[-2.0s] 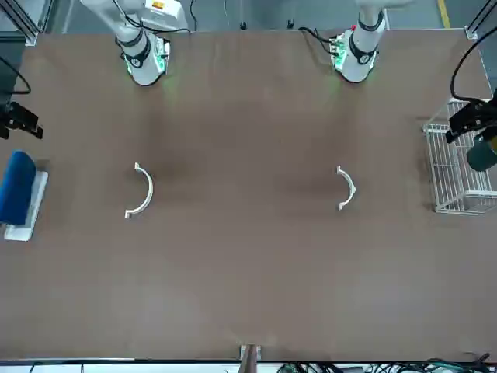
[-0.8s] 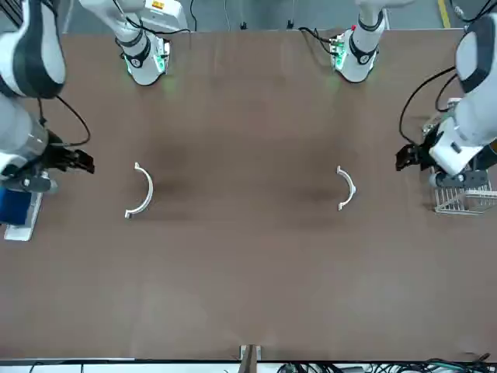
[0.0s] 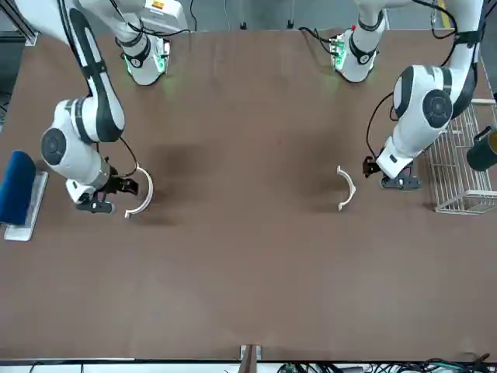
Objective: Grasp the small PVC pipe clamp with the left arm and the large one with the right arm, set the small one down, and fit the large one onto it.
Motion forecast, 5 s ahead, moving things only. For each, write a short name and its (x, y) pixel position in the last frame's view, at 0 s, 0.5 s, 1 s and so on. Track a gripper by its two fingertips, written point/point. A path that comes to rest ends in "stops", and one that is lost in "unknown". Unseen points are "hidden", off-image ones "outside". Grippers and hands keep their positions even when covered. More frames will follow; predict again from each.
large white PVC pipe clamp: (141, 190) (141, 190) (141, 190) (141, 190) (140, 190) (140, 190) (139, 189) (134, 187) (123, 186) (119, 185) (124, 184)
small white PVC pipe clamp: (348, 188) (348, 188) (348, 188) (348, 188) (348, 189) (342, 191) (310, 189) (267, 184) (244, 180) (233, 182) (233, 187)
left gripper: (137, 192)/(114, 192) (147, 194)/(126, 194) (154, 195)/(136, 195) (154, 194)/(141, 194) (153, 192)/(145, 192) (152, 192)/(146, 192) (152, 191)/(146, 191) (148, 189)/(141, 189) (136, 188)/(130, 188) (133, 188)/(126, 188) (140, 186)/(133, 186)
right gripper: (365, 176)/(386, 176) (355, 182)/(374, 183) (347, 187)/(363, 188) (346, 187)/(359, 189) (348, 188)/(356, 189) (344, 191)/(350, 191) (311, 188)/(317, 189) (269, 183)/(275, 184) (247, 179)/(253, 180) (236, 180)/(242, 181) (235, 184)/(241, 185)

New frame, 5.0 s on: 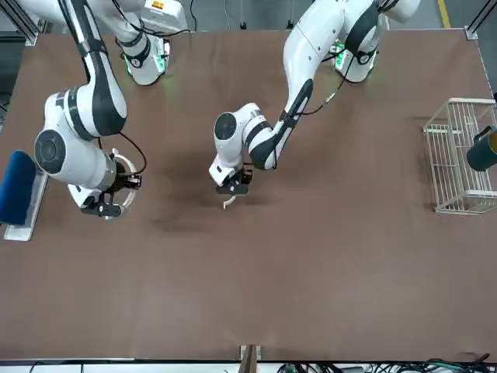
large white PVC pipe clamp: (124, 184) (143, 179) (168, 166) (214, 171) (238, 183) stops
left gripper: (140, 186)/(133, 186) (158, 180)/(151, 180) (184, 169)/(177, 169) (230, 169)/(224, 170) (253, 179)/(248, 180) (253, 183)/(247, 184) (252, 185)/(247, 186) (250, 185)/(245, 186) (249, 185)/(244, 186) stops
right gripper: (235, 184)/(241, 185) (232, 180)/(248, 180) (262, 180)/(284, 181) (308, 184)/(335, 184) (367, 181)/(397, 181) (393, 168)/(425, 167) (410, 154)/(444, 153) stops

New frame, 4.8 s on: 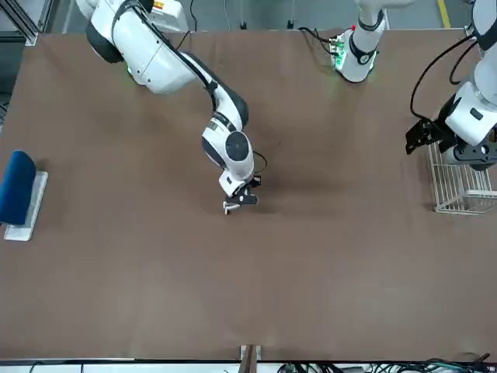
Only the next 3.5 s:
left gripper: (251, 185)/(242, 186) (250, 185)/(238, 186) (249, 186)/(234, 186) (222, 188)/(202, 188) (178, 193)/(151, 191) (116, 176)/(85, 175) (61, 156)/(27, 156) (53, 151)/(19, 151)
right gripper: (408, 152)/(442, 152) (411, 149)/(445, 148) (414, 146)/(449, 144) (415, 141)/(451, 139) (415, 134)/(451, 133) stops

